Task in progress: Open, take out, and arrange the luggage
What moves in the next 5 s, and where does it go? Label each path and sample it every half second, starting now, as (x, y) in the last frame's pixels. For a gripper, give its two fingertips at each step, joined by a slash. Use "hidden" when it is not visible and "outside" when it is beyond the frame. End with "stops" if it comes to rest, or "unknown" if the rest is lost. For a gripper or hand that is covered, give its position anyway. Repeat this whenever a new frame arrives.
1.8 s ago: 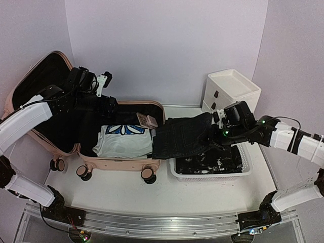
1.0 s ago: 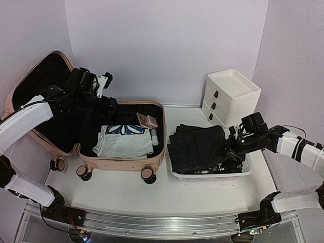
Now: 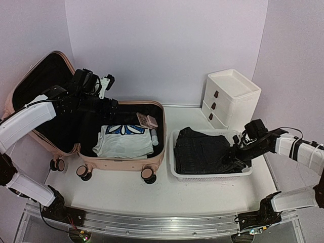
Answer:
robot's left gripper: (104, 104)/(119, 110) (108, 109)/(123, 114) (131, 127)/(145, 131) (140, 134)/(153, 136) (142, 138)/(153, 139) (140, 142)/(153, 144) (143, 141)/(149, 142) (136, 138)/(138, 138) (138, 135)/(141, 135) (131, 131)/(146, 133) (135, 125)/(148, 127)
robot's right gripper: (223, 162)/(228, 164) (238, 154)/(248, 157) (224, 163)/(234, 167) (226, 154)/(237, 158) (226, 152)/(239, 156) (224, 145)/(236, 150) (210, 129)/(222, 134) (177, 123)/(187, 130) (156, 119)/(165, 127) (166, 118)/(178, 124) (186, 130)/(201, 125)

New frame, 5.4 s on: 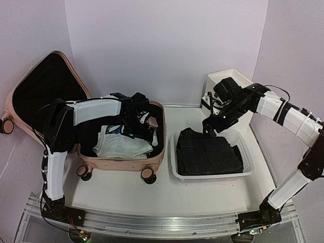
white T-shirt with blue print: (124, 142) (123, 142) (123, 142) (123, 142) (122, 142) (121, 142) (120, 142) (120, 142) (119, 141) (117, 140) (117, 139)
robot's left gripper: (135, 138)/(152, 142) (127, 151)/(140, 155) (128, 148)/(143, 152) (138, 138)/(154, 141) (132, 150)/(144, 153) (128, 149)/(146, 154) (132, 151)/(141, 154) (132, 148)/(135, 149) (130, 140)/(133, 141) (131, 136)/(133, 136) (129, 132)/(131, 132)
robot's right gripper: (204, 133)/(220, 124) (211, 131)/(227, 122) (212, 132)/(228, 124) (213, 133)/(229, 125) (213, 133)/(229, 126) (213, 133)/(230, 126) (212, 133)/(229, 126) (209, 129)/(226, 124) (184, 112)/(201, 114) (152, 101)/(165, 114) (136, 112)/(146, 127)

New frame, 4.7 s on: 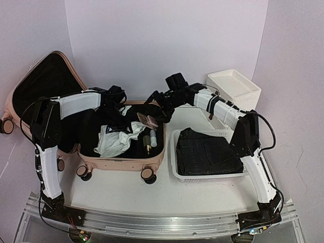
white T-shirt with blue print: (117, 139) (117, 138) (117, 136) (118, 137) (119, 139) (119, 142) (121, 142) (124, 142) (142, 142) (167, 142) (187, 148)
robot's left gripper: (129, 133)/(132, 134) (129, 133)/(131, 133) (128, 130)/(130, 130) (128, 131)/(130, 131) (129, 131)/(131, 131) (129, 131)/(137, 131) (119, 127)/(129, 128) (108, 114)/(120, 117) (110, 109)/(123, 111) (114, 105)/(126, 106) (115, 103)/(127, 104)
robot's right gripper: (144, 105)/(155, 120) (134, 114)/(143, 130) (133, 113)/(141, 130) (133, 112)/(138, 125) (129, 115)/(134, 129) (127, 116)/(134, 131) (130, 125)/(136, 134) (136, 133)/(137, 134) (151, 125)/(152, 126) (183, 134)/(185, 135) (207, 135)/(208, 136)

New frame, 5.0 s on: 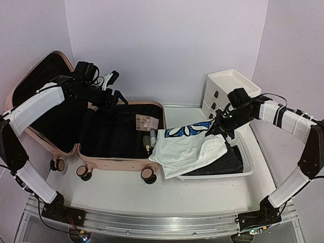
dark folded jeans: (207, 154) (207, 154) (207, 154) (207, 154) (207, 154) (207, 154) (207, 154) (207, 154) (207, 154) (207, 154) (218, 153)
white T-shirt with blue print: (187, 148) (201, 148) (205, 150) (209, 151) (209, 152) (210, 152) (211, 152) (212, 152) (212, 152) (212, 153) (222, 152)
white plastic basket: (212, 156) (212, 156) (212, 156) (212, 156) (212, 156) (212, 156) (212, 156) (212, 156) (212, 156) (212, 156) (223, 155)
robot's left gripper: (115, 103)/(127, 104) (115, 103)/(126, 104) (114, 103)/(126, 104) (114, 103)/(126, 104) (116, 106)/(128, 106) (119, 113)/(131, 112) (118, 114)/(130, 113) (116, 117)/(129, 117) (114, 114)/(127, 115) (112, 115)/(125, 116) (112, 116)/(125, 117)
robot's right gripper: (207, 135)/(208, 136) (219, 135)/(219, 136) (223, 141)/(224, 142) (227, 144)/(234, 149) (233, 146)/(240, 150) (233, 160)/(243, 162) (186, 147)/(192, 150) (184, 156)/(192, 156) (173, 147)/(182, 145) (169, 153)/(177, 151) (186, 155)/(190, 154)

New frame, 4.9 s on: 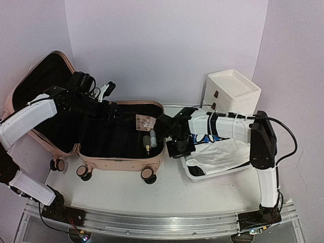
dark folded jeans: (214, 151) (238, 161) (252, 169) stops
white T-shirt with blue print: (218, 150) (242, 160) (254, 167) stops
white plastic basket: (219, 153) (242, 162) (256, 169) stops
white three-drawer cabinet: (231, 102) (231, 102) (231, 102) (231, 102) (231, 102) (231, 102) (230, 103) (222, 107) (208, 114) (200, 117) (200, 117)
white top drawer with brown handle: (227, 94) (227, 94) (227, 94) (227, 94) (227, 94) (227, 94) (226, 94) (217, 98) (201, 105) (194, 108) (194, 109)
robot's left gripper: (112, 115)/(125, 117) (116, 114)/(129, 115) (118, 111)/(130, 112) (118, 107)/(131, 109) (114, 104)/(126, 108) (114, 108)/(126, 114) (116, 110)/(128, 115) (127, 119)/(139, 123) (141, 116)/(150, 118) (155, 115)/(162, 120) (161, 108)/(169, 115)
robot's right gripper: (180, 155)/(183, 154) (205, 157)/(209, 156) (219, 162)/(223, 162) (218, 160)/(233, 156) (220, 100)/(239, 94) (219, 95)/(230, 91) (224, 94)/(226, 93) (220, 95)/(222, 94) (193, 105)/(196, 105) (183, 110)/(197, 109) (219, 92)/(236, 91)

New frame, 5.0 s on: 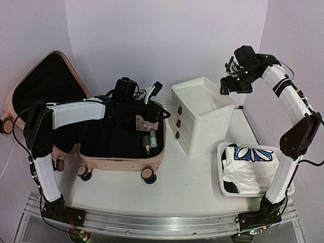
white three-drawer cabinet: (200, 117) (200, 117) (202, 118) (205, 120) (207, 120) (215, 119) (216, 119) stops
pink eyeshadow palette: (144, 123) (144, 123) (144, 123) (144, 123) (144, 123) (144, 123) (144, 123) (145, 123) (148, 115) (155, 101) (162, 87)
robot's left gripper: (162, 109)/(170, 115) (165, 111)/(173, 116) (176, 111)/(183, 118) (184, 115)/(185, 117) (177, 116)/(177, 116) (170, 113)/(174, 118) (140, 100)/(148, 99) (133, 123)/(139, 118) (138, 123)/(141, 120) (135, 117)/(137, 116) (140, 80)/(141, 78)
robot's right gripper: (221, 93)/(236, 92) (221, 101)/(224, 100) (224, 103)/(226, 102) (227, 104)/(229, 104) (230, 104)/(233, 104) (238, 104)/(240, 104) stops

